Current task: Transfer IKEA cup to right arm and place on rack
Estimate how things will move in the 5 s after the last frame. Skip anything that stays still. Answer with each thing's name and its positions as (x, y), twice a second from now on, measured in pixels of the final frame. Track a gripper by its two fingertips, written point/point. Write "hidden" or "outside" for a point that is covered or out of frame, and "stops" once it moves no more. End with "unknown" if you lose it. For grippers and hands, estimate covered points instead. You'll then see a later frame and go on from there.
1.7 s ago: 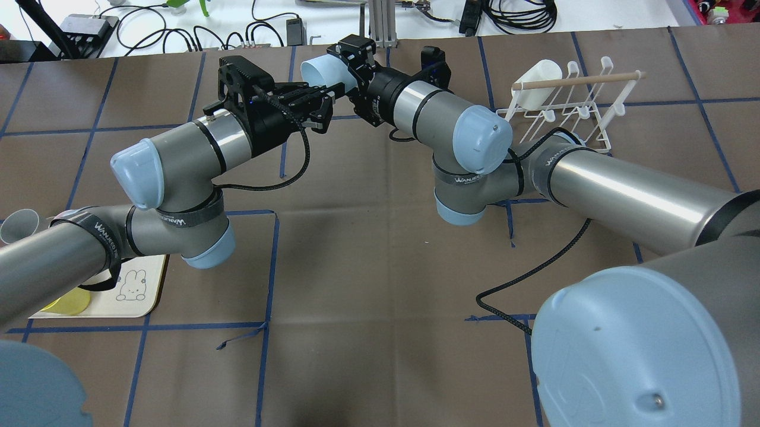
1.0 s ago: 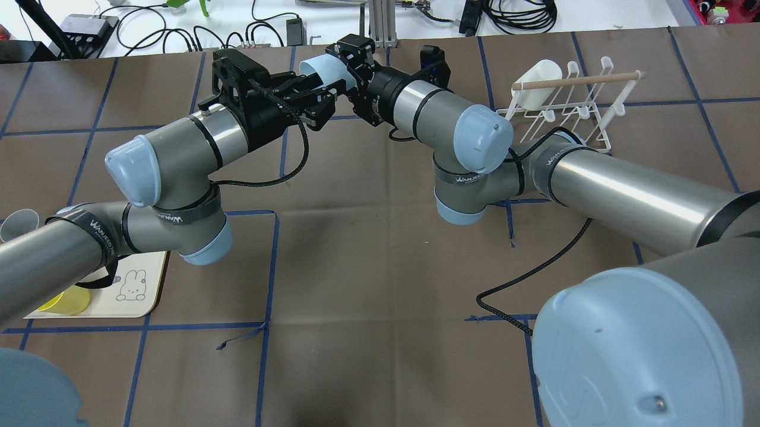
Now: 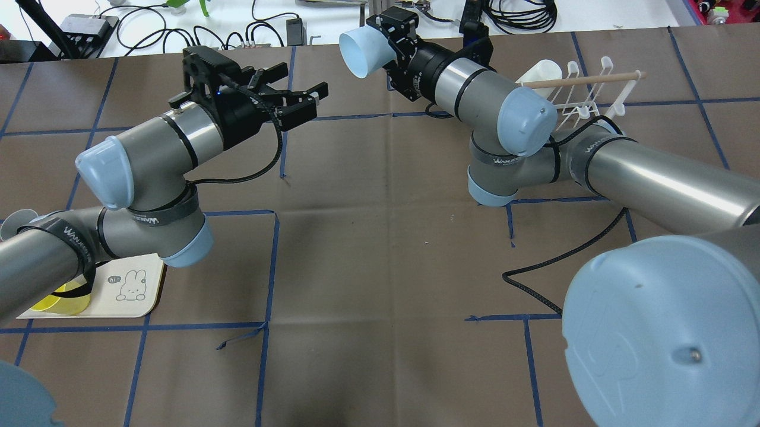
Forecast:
light blue cup: (367, 50) (421, 38) (476, 27) (532, 18) (584, 16) (607, 20) (614, 28) (610, 37) (606, 51) (596, 75) (599, 75)
robot's left gripper: (285, 68)/(322, 86) (216, 76)/(252, 87) (194, 63)/(231, 62) (195, 64)/(241, 54) (185, 117)/(238, 106) (176, 136)/(232, 127) (185, 137)/(242, 129) (187, 138)/(245, 132) (185, 137)/(242, 131) (174, 136)/(233, 132) (175, 135)/(234, 131)
robot's right gripper: (373, 20)/(379, 55) (418, 4)/(433, 29) outside/(494, 3) outside outside (599, 9)/(633, 1) (598, 20)/(630, 13) (595, 29)/(626, 22) (596, 37)/(626, 31) (593, 41)/(631, 34) (595, 36)/(636, 29)

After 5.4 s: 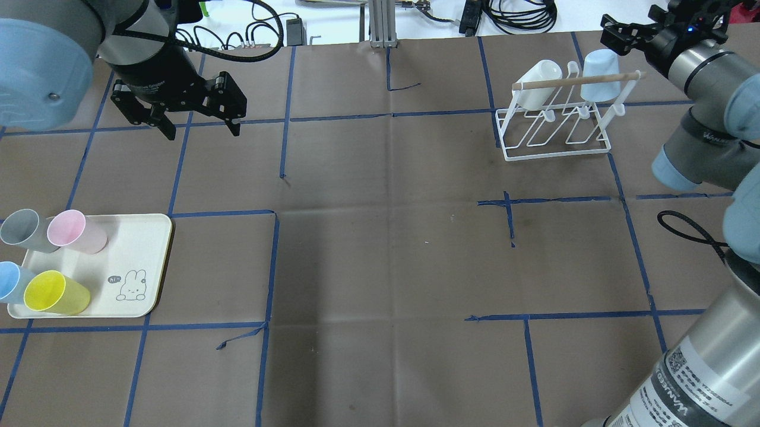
robot's right gripper: (606, 18)/(650, 10) (617, 13)/(663, 6) (615, 35)/(664, 32) (572, 91)/(621, 89) (538, 136)/(589, 129) (515, 158)/(576, 157) (504, 169)/(567, 169) (504, 168)/(566, 164) (510, 167)/(572, 162) (520, 175)/(583, 168) (522, 184)/(586, 177)

